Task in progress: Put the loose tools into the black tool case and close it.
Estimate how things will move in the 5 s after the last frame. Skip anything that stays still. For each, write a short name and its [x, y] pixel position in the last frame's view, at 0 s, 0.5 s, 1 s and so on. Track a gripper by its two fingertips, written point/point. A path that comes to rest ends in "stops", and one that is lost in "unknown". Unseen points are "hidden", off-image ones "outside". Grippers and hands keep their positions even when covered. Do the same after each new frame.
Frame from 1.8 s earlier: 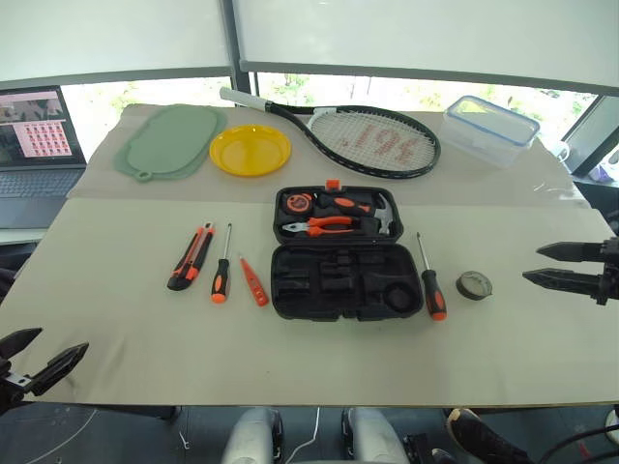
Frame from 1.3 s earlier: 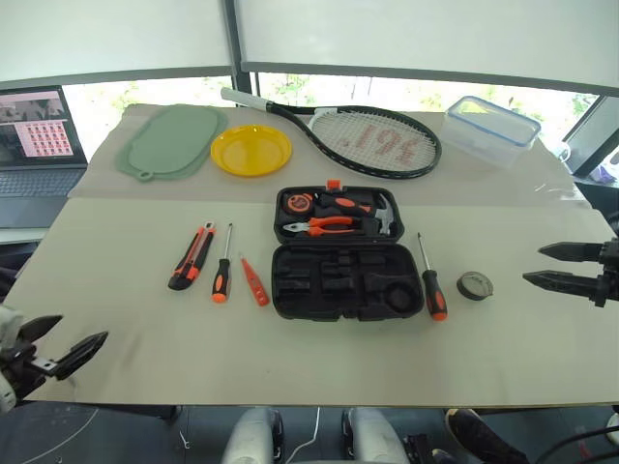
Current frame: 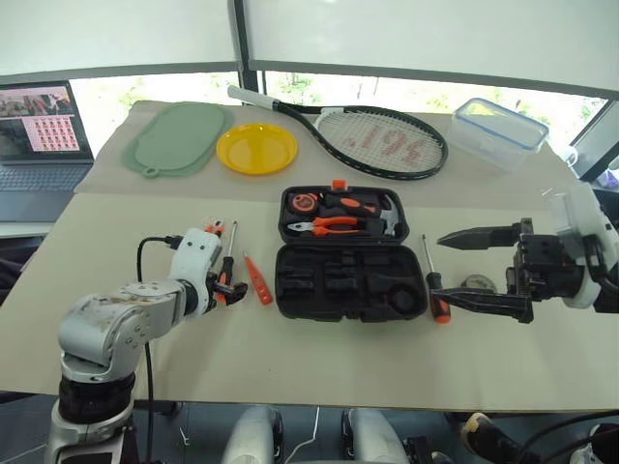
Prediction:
small black and orange screwdriver: [227, 267] [266, 258] [305, 248] [338, 246] [336, 250] [334, 255] stops
left gripper: [213, 280]/[248, 285] [246, 264]/[268, 273] [280, 248]/[288, 261] [312, 241]/[311, 254] [318, 240]/[316, 255] [324, 238]/[322, 255] [328, 245]/[327, 253] [327, 245]/[325, 253] [310, 242]/[309, 273] [299, 246]/[298, 296] [299, 245]/[298, 297]
right gripper: [436, 242]/[429, 291] [436, 242]/[428, 291] [435, 242]/[426, 292] [439, 245]/[427, 294] [443, 247]/[428, 295] [447, 248]/[429, 296] [447, 251]/[428, 297] [458, 257]/[433, 296] [500, 308]/[463, 330] [492, 323]/[451, 331] [469, 309]/[437, 310]

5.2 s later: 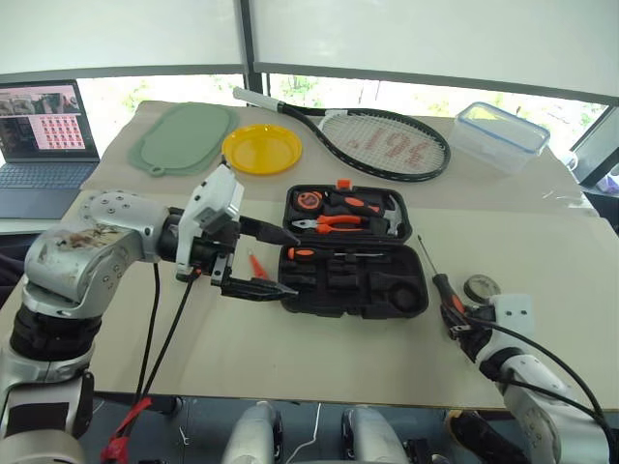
large black and orange screwdriver: [443, 284] [416, 232] [366, 253] [361, 263] [359, 264] [358, 265] [356, 265] [359, 265] [364, 266] stops
left gripper: [300, 242]/[299, 293] [281, 256]/[281, 307] [275, 260]/[277, 311] [272, 255]/[276, 307] [275, 253]/[278, 304] [276, 251]/[280, 301] [276, 249]/[282, 299] [197, 268]/[229, 286] [216, 271]/[248, 279] [240, 271]/[262, 281] [260, 274]/[274, 282]
right gripper: [468, 307]/[442, 305] [447, 242]/[427, 253] [399, 245]/[395, 263] [389, 253]/[387, 272] [371, 253]/[368, 267] [357, 257]/[354, 266] [354, 259]/[352, 266] [375, 217]/[373, 243] [372, 223]/[369, 272] [370, 223]/[362, 274] [368, 223]/[357, 276]

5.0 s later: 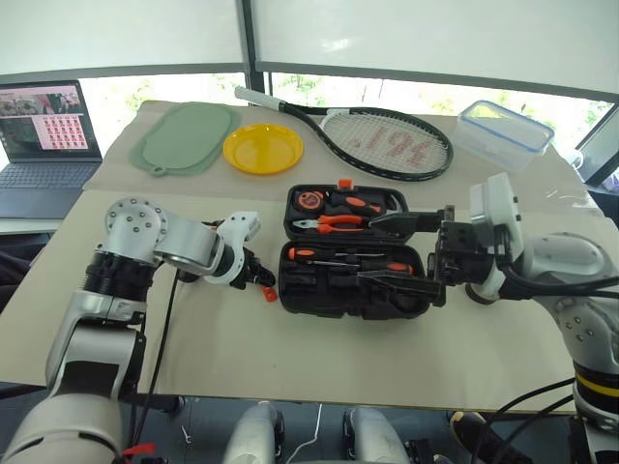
orange voltage tester pen: [262, 277] [239, 278] [217, 278] [244, 275] [212, 286] [219, 273] [230, 256] [251, 238] [287, 254] [322, 270] [322, 270]
left gripper: [260, 274]/[274, 282] [233, 277]/[246, 284] [206, 280]/[219, 285] [228, 276]/[238, 283] [204, 286]/[210, 298] [216, 255]/[223, 276] [228, 245]/[234, 260] [250, 233]/[254, 244] [282, 248]/[286, 259] [315, 264]/[318, 275] [311, 256]/[313, 273]
right gripper: [368, 223]/[357, 276] [376, 228]/[364, 278] [384, 232]/[371, 281] [386, 232]/[370, 280] [383, 238]/[368, 284] [384, 240]/[369, 287] [384, 243]/[371, 290] [385, 247]/[372, 295] [389, 250]/[373, 296] [394, 252]/[373, 297] [393, 253]/[373, 297]

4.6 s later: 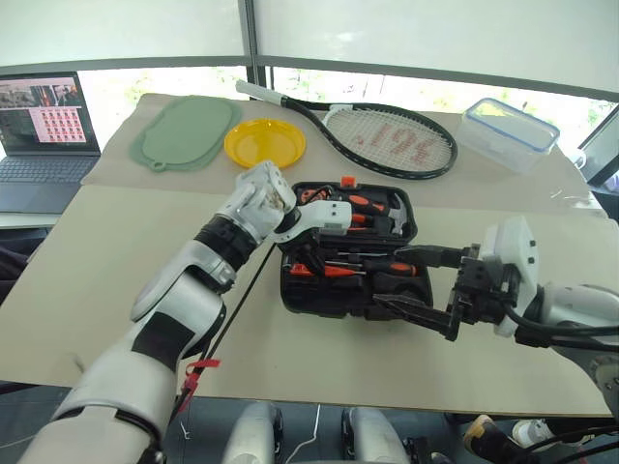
orange and black utility knife: hidden hidden [199, 248] [202, 247] hidden [203, 247] [201, 248] [199, 249] [201, 248] [202, 248] [215, 251]
left gripper: [319, 265]/[322, 276] [309, 254]/[310, 272] [299, 242]/[299, 269] [304, 246]/[295, 270] [332, 261]/[317, 276] [332, 262]/[317, 276] [328, 259]/[317, 273] [260, 251]/[268, 267] [145, 242]/[176, 263] [180, 233]/[204, 254] [199, 244]/[224, 262]
right gripper: [394, 252]/[373, 297] [393, 253]/[373, 297] [393, 254]/[372, 297] [393, 251]/[373, 293] [395, 250]/[376, 292] [397, 253]/[376, 294] [392, 252]/[374, 292] [390, 246]/[373, 284] [394, 237]/[377, 274] [382, 237]/[367, 276] [380, 246]/[365, 285]

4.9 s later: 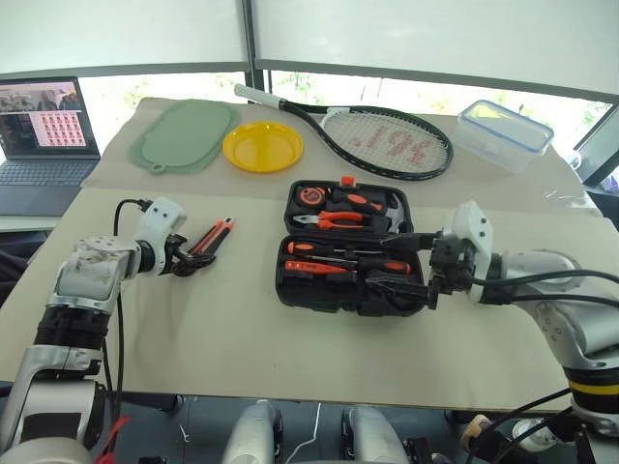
orange and black utility knife: [204, 247] [259, 267] [314, 286] [330, 287] [328, 293] stops
roll of black tape: [481, 288] hidden hidden hidden hidden hidden hidden hidden [486, 291] [478, 286] [494, 291]
left gripper: [188, 241]/[216, 257] [245, 258]/[259, 280] [302, 275]/[303, 302] [320, 273]/[317, 302] [318, 272]/[312, 306] [320, 271]/[313, 302] [324, 280]/[319, 288] [326, 281]/[322, 287] [302, 252]/[302, 285] [326, 251]/[322, 301] [321, 248]/[319, 300]
right gripper: [380, 242]/[365, 280] [379, 261]/[368, 302] [378, 280]/[371, 323] [387, 281]/[377, 322] [393, 275]/[380, 315] [397, 274]/[381, 313] [398, 274]/[382, 312] [398, 270]/[381, 310] [494, 301]/[465, 329] [531, 292]/[499, 318] [490, 293]/[459, 307]

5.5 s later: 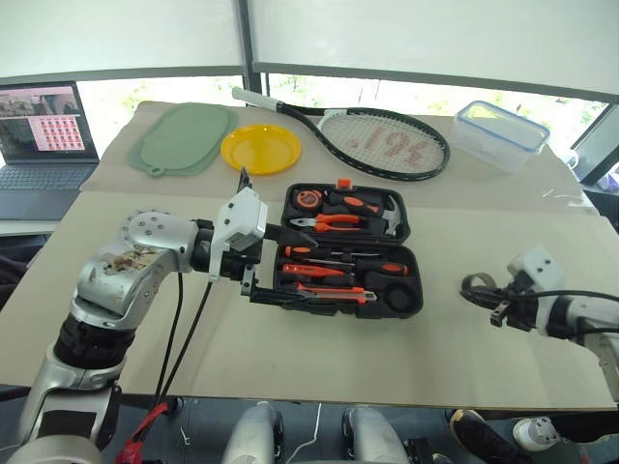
small black and orange screwdriver: [328, 253] [328, 253] [328, 253] [328, 253] [328, 253] [328, 253] [328, 253] [328, 253] [328, 254] [328, 258] [330, 295]
large black and orange screwdriver: [363, 266] [363, 266] [363, 266] [363, 266] [363, 266] [363, 266] [363, 266] [363, 266] [363, 267] [363, 272] [368, 309]
orange voltage tester pen: [317, 271] [317, 271] [317, 271] [317, 271] [317, 271] [317, 271] [317, 271] [317, 271] [317, 272] [316, 277] [318, 318]
orange and black utility knife: [331, 294] [331, 294] [331, 294] [331, 294] [331, 294] [331, 294] [331, 294] [331, 294] [331, 295] [331, 302] [335, 347]
roll of black tape: [479, 287] [421, 290] [404, 296] [403, 297] [403, 297] [403, 297] [403, 297] [402, 297] [403, 298] [403, 304] [415, 347]
black tool case: [349, 251] [349, 251] [349, 251] [349, 251] [349, 251] [349, 251] [349, 251] [349, 251] [349, 252] [348, 256] [353, 293]
left gripper: [318, 245]/[315, 297] [319, 244]/[317, 297] [318, 241]/[317, 294] [316, 240]/[316, 292] [314, 240]/[315, 291] [312, 240]/[314, 291] [308, 239]/[313, 290] [286, 240]/[295, 288] [264, 260]/[266, 266] [273, 270]/[273, 276] [271, 311]/[271, 317]
right gripper: [476, 288]/[459, 293] [418, 292]/[401, 301] [397, 293]/[387, 315] [395, 289]/[386, 318] [393, 290]/[387, 311] [395, 289]/[390, 306] [403, 287]/[399, 302] [426, 270]/[419, 283] [430, 261]/[428, 266] [419, 259]/[418, 265] [428, 299]/[428, 304]

